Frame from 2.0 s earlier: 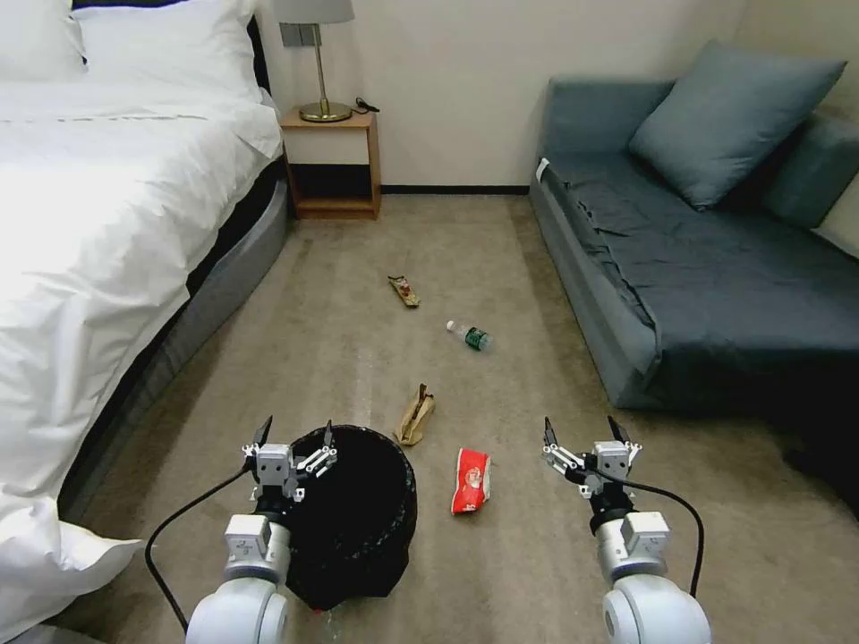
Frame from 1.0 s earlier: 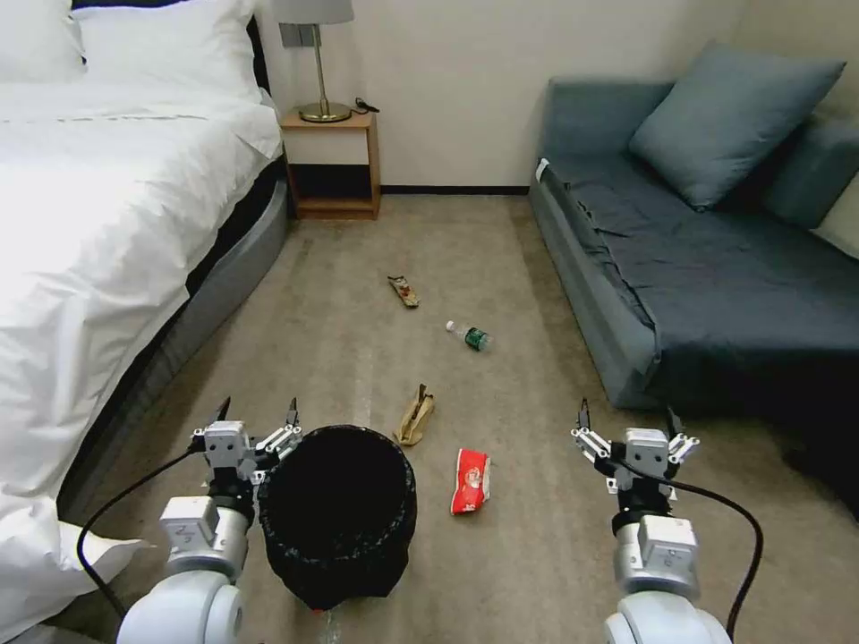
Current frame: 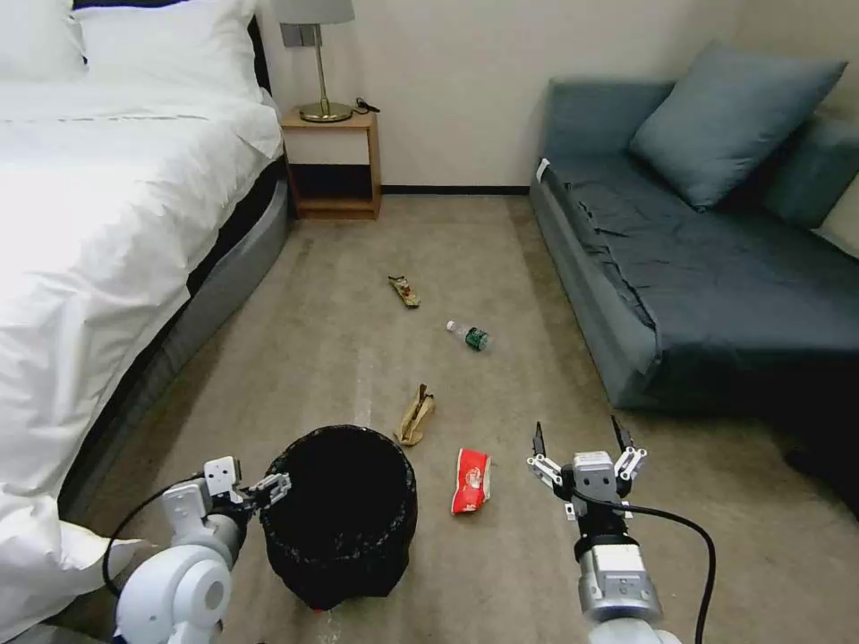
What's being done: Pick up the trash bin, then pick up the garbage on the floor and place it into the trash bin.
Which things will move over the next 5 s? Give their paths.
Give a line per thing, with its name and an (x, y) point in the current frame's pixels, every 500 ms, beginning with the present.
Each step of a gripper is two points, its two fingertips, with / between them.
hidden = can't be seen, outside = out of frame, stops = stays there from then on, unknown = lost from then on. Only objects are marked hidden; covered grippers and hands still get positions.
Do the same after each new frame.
black-lined trash bin: (337, 517) (337, 517) (337, 517) (335, 513) (326, 495) (282, 450) (261, 443) (257, 445) (254, 444) (252, 447) (248, 452)
red snack bag: (471, 482) (471, 482) (471, 482) (471, 482) (471, 482) (471, 482) (471, 482) (471, 482) (471, 482) (474, 482) (475, 437)
robot's left gripper: (229, 486)/(287, 470) (251, 499)/(306, 481) (263, 503)/(298, 489) (278, 499)/(284, 496) (264, 480)/(265, 479) (196, 432)/(199, 431) (193, 428)/(195, 427) (179, 430)/(181, 429) (178, 430)/(180, 430) (178, 432)/(180, 431) (174, 438)/(177, 438)
robot's right gripper: (616, 423)/(541, 429) (621, 419)/(545, 425) (617, 419)/(541, 425) (620, 417)/(543, 422) (619, 414)/(543, 417) (616, 401)/(542, 401) (538, 455)/(487, 449) (515, 469)/(471, 467) (504, 481)/(480, 480) (490, 484)/(489, 484) (486, 436)/(486, 436)

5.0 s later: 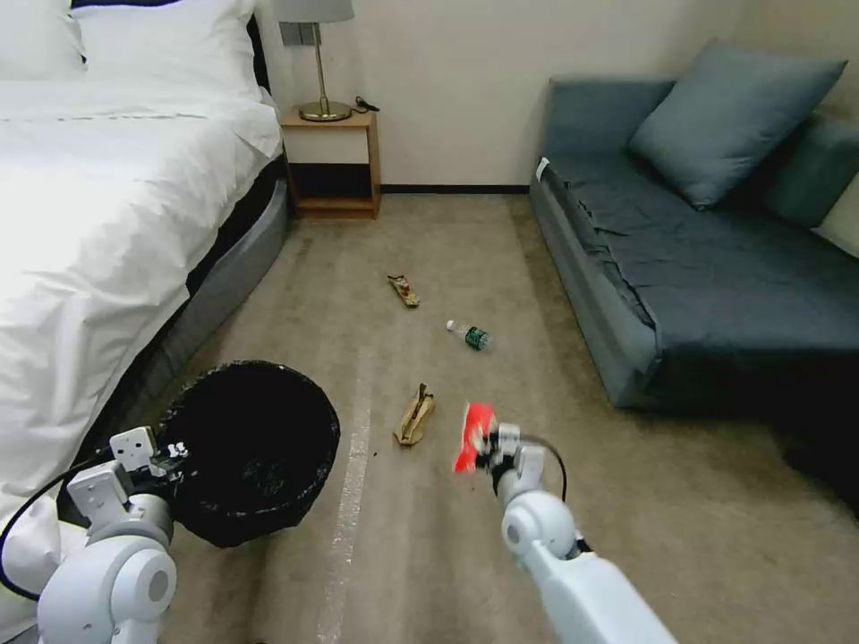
black-lined trash bin: (248, 452) (263, 464) (282, 465) (271, 465) (262, 463) (259, 462) stops
red snack bag: (475, 437) (338, 417) (284, 466) (283, 483) (278, 487) stops
crumpled brown paper bag: (415, 416) (415, 416) (415, 416) (415, 416) (415, 416) (414, 438) (413, 475) (412, 503) stops
plastic bottle with green label: (470, 335) (470, 335) (470, 335) (470, 335) (470, 335) (472, 349) (475, 371) (476, 389) stops
yellow snack wrapper: (404, 291) (404, 291) (404, 291) (404, 291) (404, 291) (403, 302) (402, 318) (401, 331) stops
robot's left gripper: (174, 438)/(177, 438) (194, 452)/(196, 451) (214, 451)/(216, 450) (203, 452)/(205, 451) (190, 448)/(192, 447) (186, 448)/(188, 447) stops
robot's right gripper: (486, 436)/(486, 436) (338, 432)/(337, 432) (315, 461)/(311, 462) (363, 415)/(326, 423) (487, 356)/(424, 367) (489, 370)/(424, 385) (485, 370)/(423, 384) (469, 425)/(415, 428) (453, 505)/(406, 508) (443, 510)/(402, 514) (429, 511)/(411, 513)

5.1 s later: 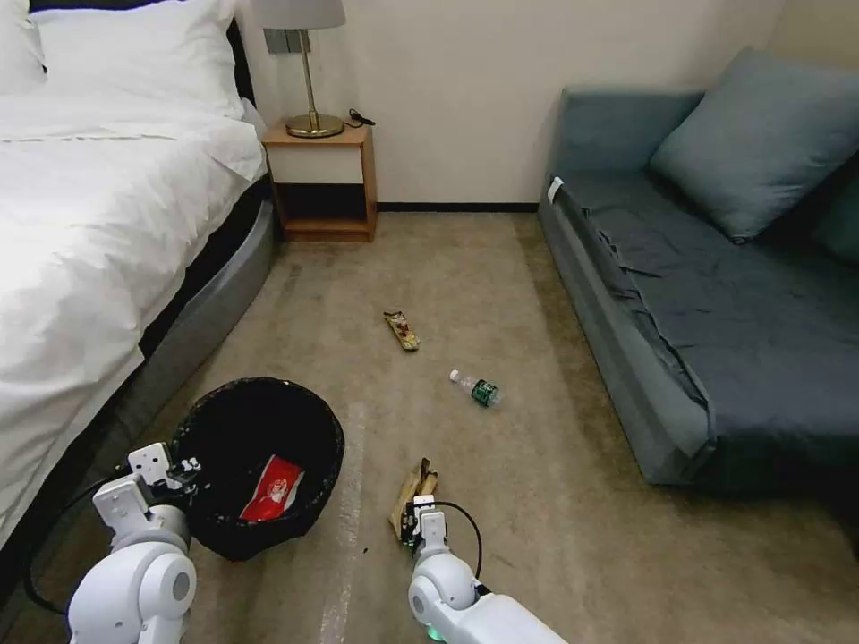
crumpled brown paper bag: (413, 502) (419, 488) (412, 385) (310, 431) (293, 468) (295, 478) (295, 476) (295, 476) stops
plastic bottle with green label: (476, 389) (476, 389) (476, 389) (476, 389) (476, 389) (476, 389) (476, 389) (478, 401) (481, 431) (486, 467) (491, 510)
yellow snack wrapper: (401, 331) (401, 331) (401, 331) (401, 331) (401, 331) (401, 331) (401, 331) (401, 339) (398, 360) (397, 386) (395, 416)
robot's left gripper: (187, 455)/(189, 454) (189, 455)/(190, 455) (195, 456)/(197, 455) (205, 455)/(207, 454) (205, 455)/(207, 455) (201, 454)/(203, 453) (201, 452)/(203, 451) (201, 452)/(203, 451) (196, 451)/(198, 450) stops
robot's right gripper: (426, 511)/(413, 513) (425, 501)/(425, 501) (418, 404)/(418, 404) (299, 462)/(299, 462) (321, 440)/(293, 446) (545, 314)/(477, 325) (589, 367)/(516, 371) (580, 367)/(509, 373) (575, 365)/(506, 371) (570, 364)/(503, 371) (560, 359)/(497, 367)

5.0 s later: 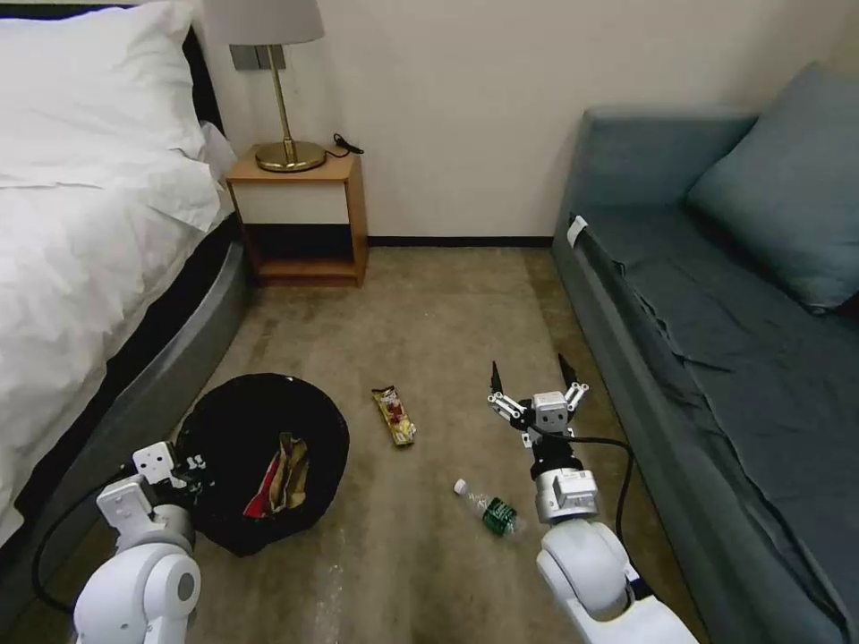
black-lined trash bin: (262, 464) (258, 467) (257, 469) (259, 471) (260, 471) (260, 471) (274, 474) (282, 471) (277, 469) (272, 467) (267, 466)
red snack bag: (264, 486) (261, 489) (261, 492) (262, 492) (262, 492) (262, 492) (274, 495) (279, 495) (278, 492) (276, 488) (275, 484)
crumpled brown paper bag: (289, 474) (285, 476) (285, 479) (286, 480) (286, 480) (286, 480) (298, 484) (302, 486) (298, 482) (295, 479) (291, 475)
plastic bottle with green label: (491, 510) (491, 510) (491, 510) (491, 505) (490, 493) (490, 480) (391, 354) (275, 417) (271, 445) (266, 474) (262, 502)
robot's left gripper: (193, 452)/(195, 451) (189, 453)/(191, 452) (188, 459)/(190, 458) (190, 459)/(192, 459) (189, 459)/(191, 458) (190, 459)/(192, 459) (207, 462)/(209, 461) (213, 459)/(215, 458) (214, 457)/(216, 457) (208, 457)/(209, 456) (198, 455)/(200, 454)
robot's right gripper: (560, 359)/(497, 367) (495, 397)/(456, 429) (504, 468)/(480, 506) (516, 485)/(496, 525) (509, 498)/(500, 518) (501, 481)/(496, 490) (397, 366)/(387, 374) (294, 431)/(283, 440) (317, 427)/(284, 458) (384, 316)/(329, 346) (597, 313)/(522, 323)

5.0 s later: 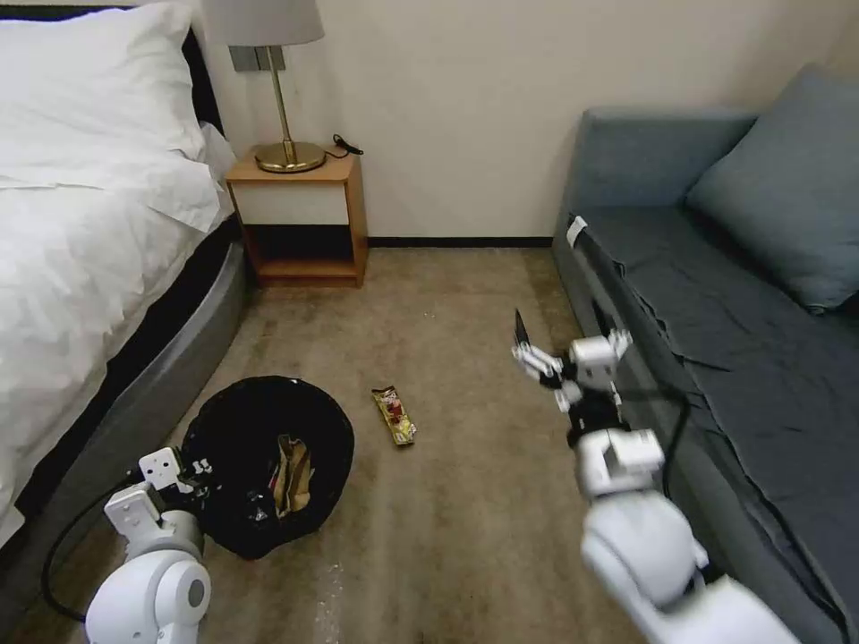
black-lined trash bin: (267, 466) (263, 463) (262, 462) (261, 462) (257, 461) (252, 460) stops
crumpled brown paper bag: (291, 475) (289, 472) (287, 472) (285, 471) (282, 470) stops
plastic bottle with green label: (262, 502) (258, 499) (256, 498) (254, 497) (251, 496) (248, 496) stops
yellow snack wrapper: (395, 416) (395, 416) (393, 452) (391, 489) (390, 506) stops
robot's left gripper: (198, 455)/(200, 454) (193, 453)/(195, 452) (190, 452)/(192, 452) (190, 452)/(192, 451) (190, 452)/(192, 451) (181, 448)/(183, 447) stops
robot's right gripper: (597, 313)/(522, 323) (575, 374)/(502, 377) (566, 374)/(494, 379) (563, 373)/(492, 378) (538, 372)/(474, 383) (445, 437)/(396, 454) (414, 508)/(373, 541) (393, 517)/(355, 553) (406, 514)/(373, 548) (409, 519)/(388, 541) (405, 525)/(402, 527)

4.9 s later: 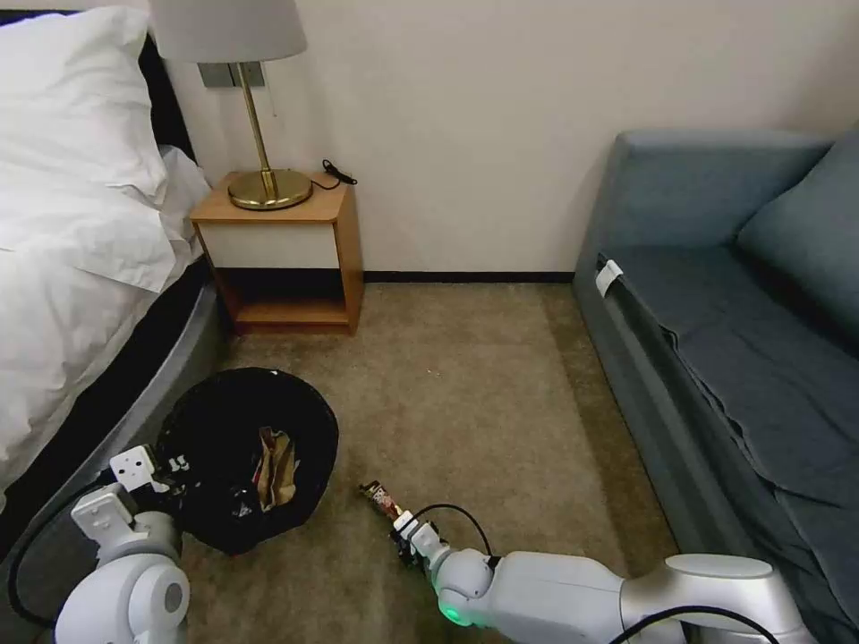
black-lined trash bin: (247, 460) (249, 462) (255, 463) (267, 463) (268, 463) (277, 470) (291, 498) stops
crumpled brown paper bag: (277, 468) (277, 470) (282, 471) (292, 472) (293, 472) (301, 479) hidden hidden hidden hidden hidden
plastic bottle with green label: (243, 496) (244, 498) (251, 500) (263, 500) (264, 500) (277, 506) (295, 525) hidden hidden hidden hidden
yellow snack wrapper: (391, 514) (406, 484) (434, 393) (323, 372) (275, 425) (289, 459) (303, 484) (301, 481) stops
robot's left gripper: (175, 451)/(177, 450) (176, 452)/(178, 451) (184, 454)/(186, 453) (197, 453)/(198, 452) (198, 451)/(200, 451) (210, 463)/(212, 462) (230, 501)/(231, 500) (217, 493)/(229, 484) (184, 431)/(232, 417) (206, 407)/(269, 403) (222, 410)/(285, 410)
robot's right gripper: (406, 524)/(400, 530) (412, 513)/(412, 513) (469, 405)/(468, 405) (308, 397)/(308, 397) (291, 443)/(280, 451) (313, 394)/(269, 421) (341, 383)/(284, 415) (353, 379)/(296, 409) (394, 350)/(337, 369) (580, 292)/(509, 297) (644, 364)/(565, 352)

